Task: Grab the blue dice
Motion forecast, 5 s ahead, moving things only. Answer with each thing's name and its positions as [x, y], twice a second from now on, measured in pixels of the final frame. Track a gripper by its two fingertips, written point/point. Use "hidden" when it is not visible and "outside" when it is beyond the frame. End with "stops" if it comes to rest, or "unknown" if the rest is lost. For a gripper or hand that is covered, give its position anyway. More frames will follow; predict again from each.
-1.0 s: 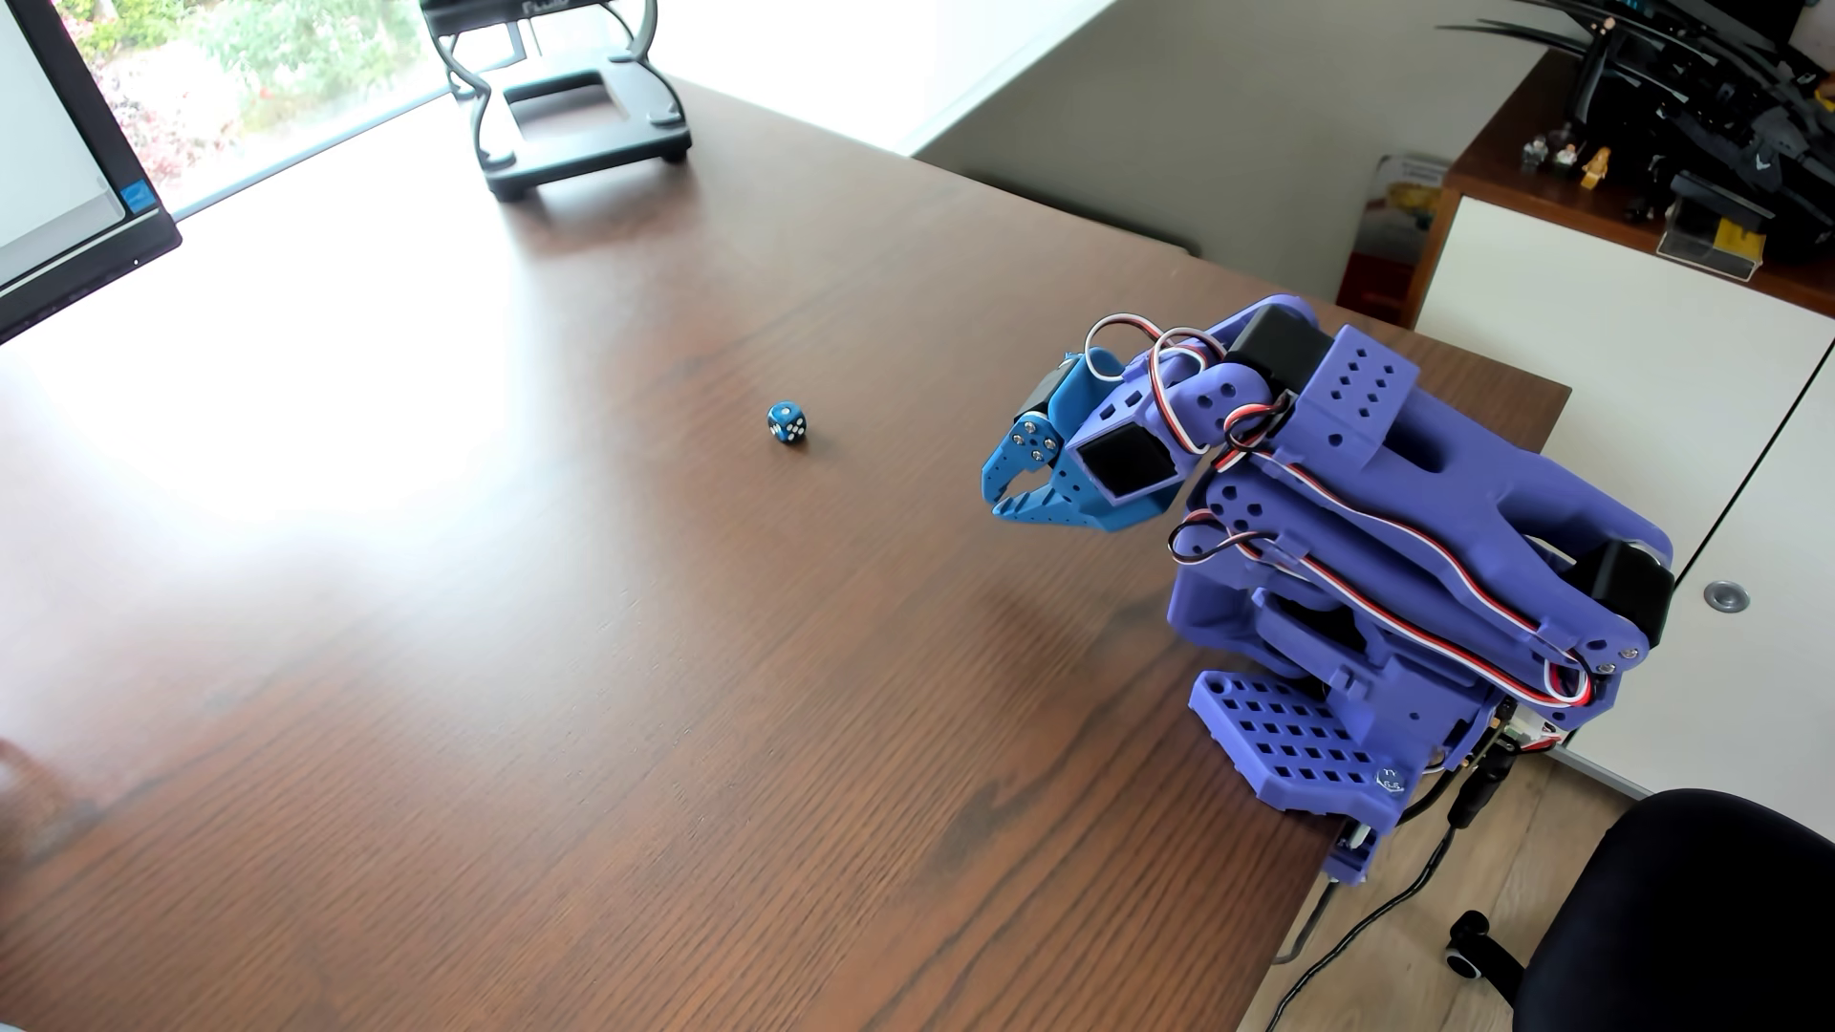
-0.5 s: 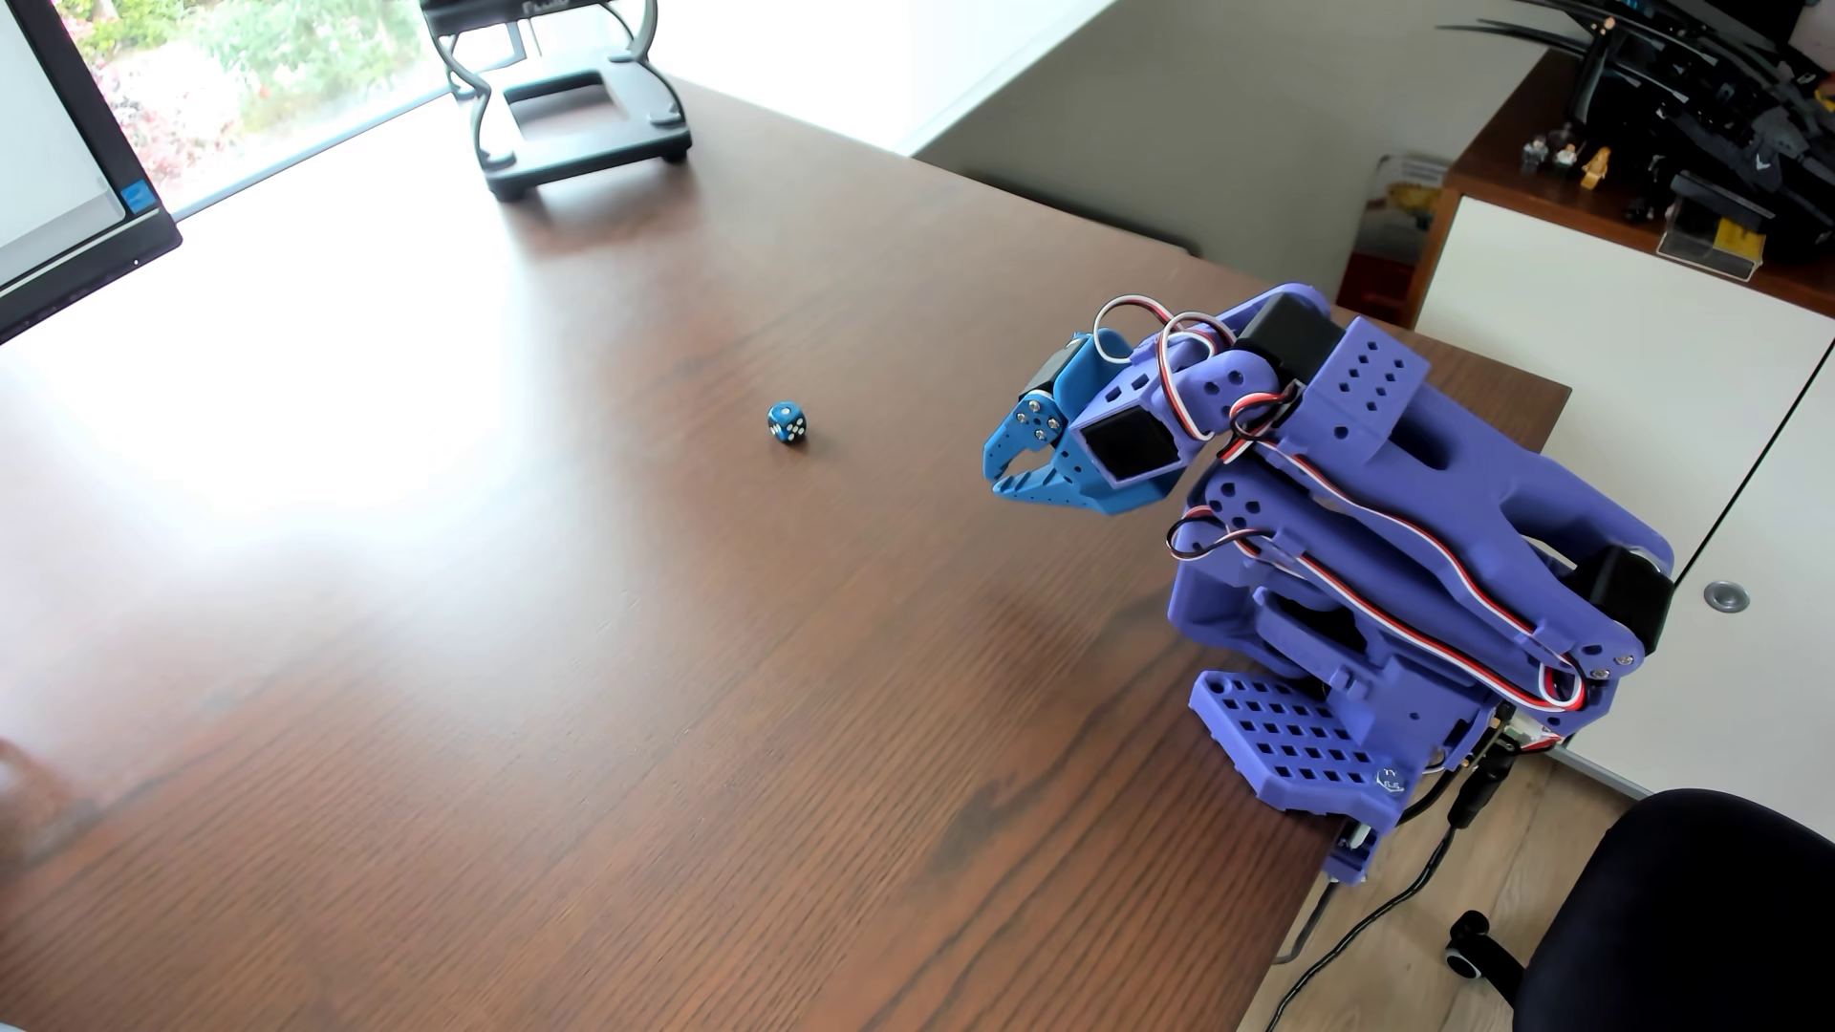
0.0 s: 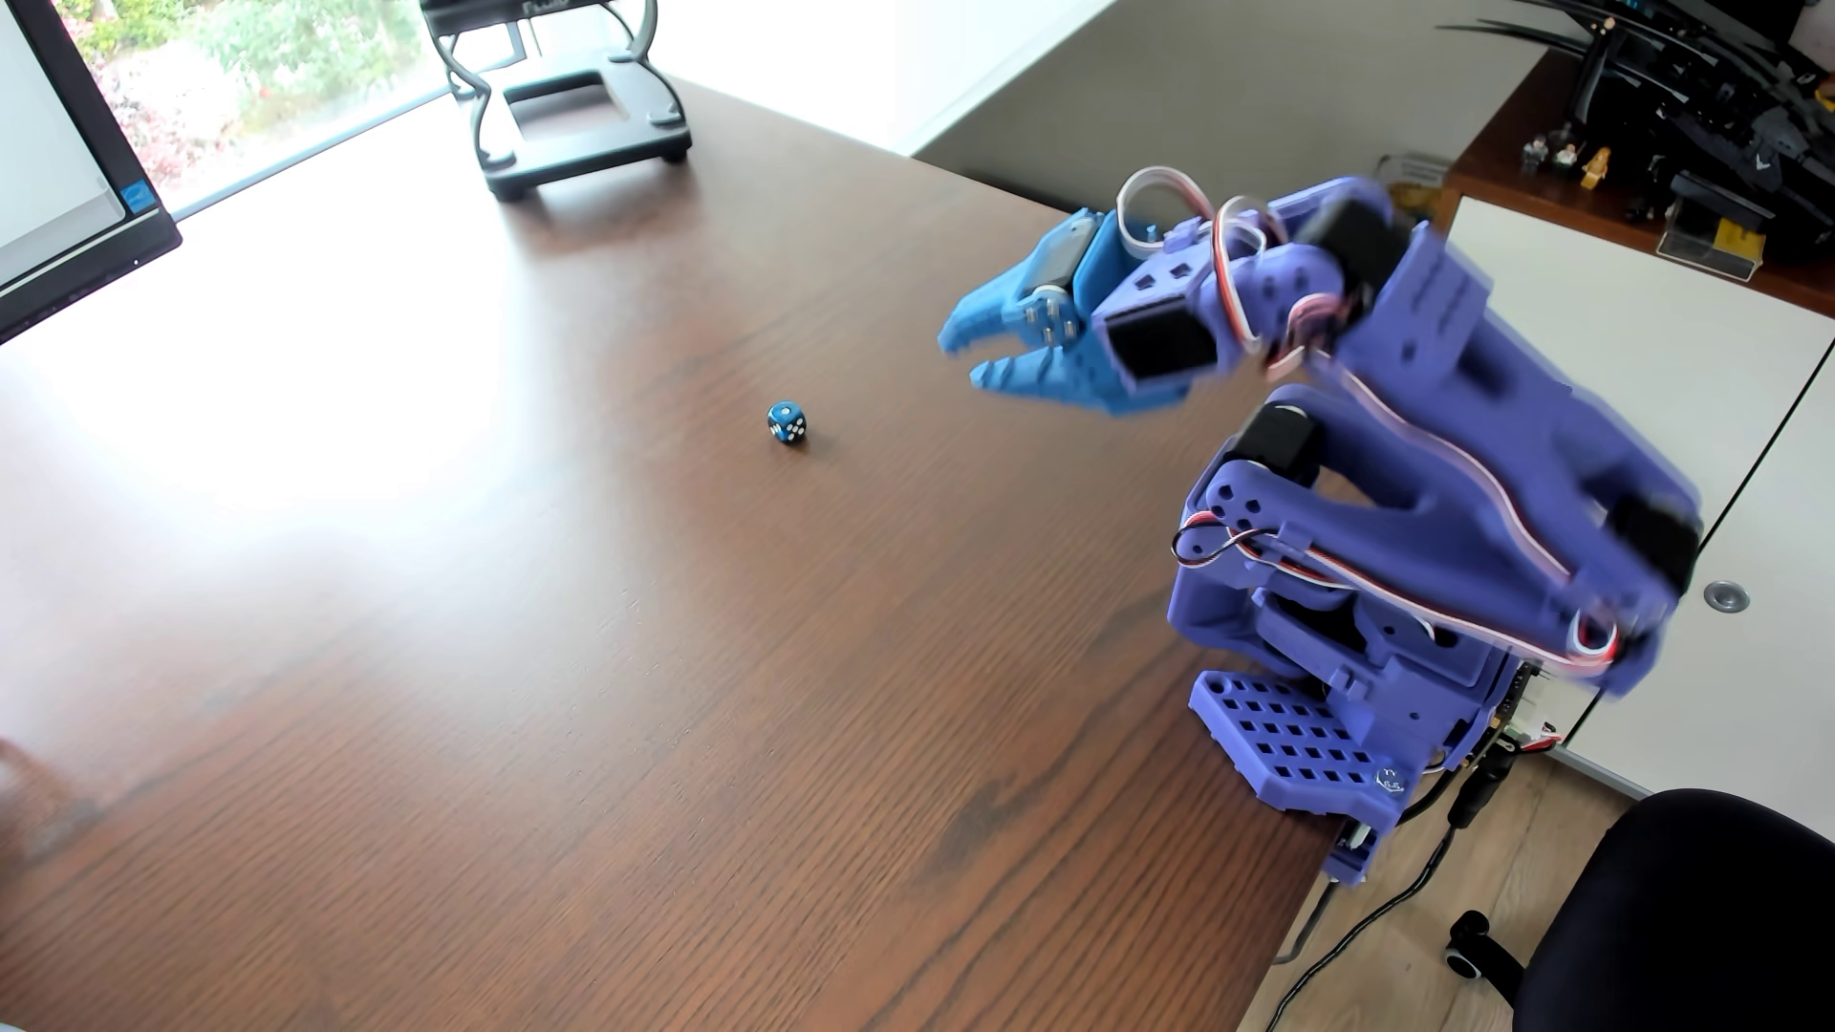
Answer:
blue dice: [786, 424] [787, 423] [788, 421] [788, 419] [788, 419] [791, 422] [797, 430] [803, 439] [831, 450] [823, 441] [757, 249]
blue robot gripper: [940, 347]/[972, 378] [845, 382]/[903, 405] [757, 378]/[845, 404] [721, 319]/[837, 363] [728, 381]/[844, 409] [747, 401]/[850, 421] [765, 421]/[854, 436] [783, 441]/[857, 450] [817, 447]/[852, 450] [809, 439]/[846, 444] [745, 247]/[780, 249]

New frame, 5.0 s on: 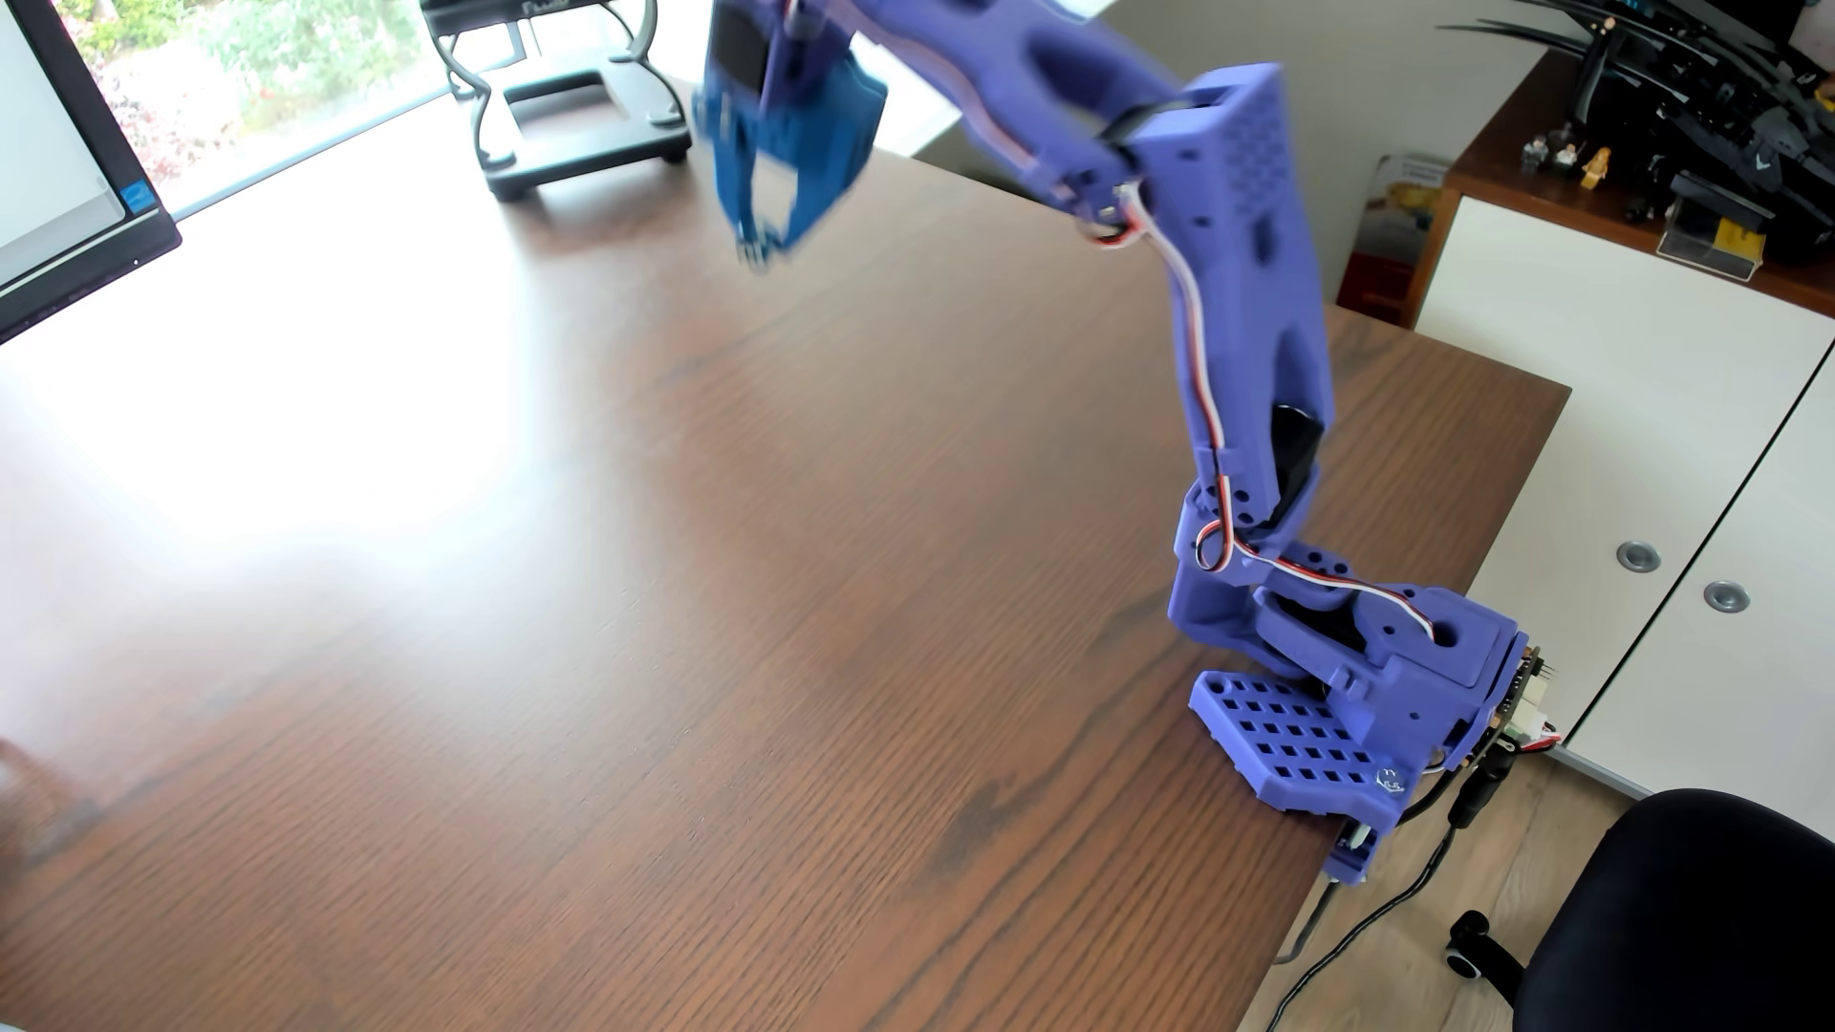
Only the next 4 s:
blue dice: [757, 249] [949, 0] [949, 204] [885, 363] [820, 522] [189, 659] hidden hidden hidden
blue robot gripper: [745, 247]/[780, 249] [955, 0]/[972, 9] [935, 172]/[963, 221] [925, 132]/[963, 202] [915, 92]/[963, 183] [915, 92]/[963, 183] [940, 284]/[949, 312] [962, 425]/[973, 444] [969, 453]/[980, 472]

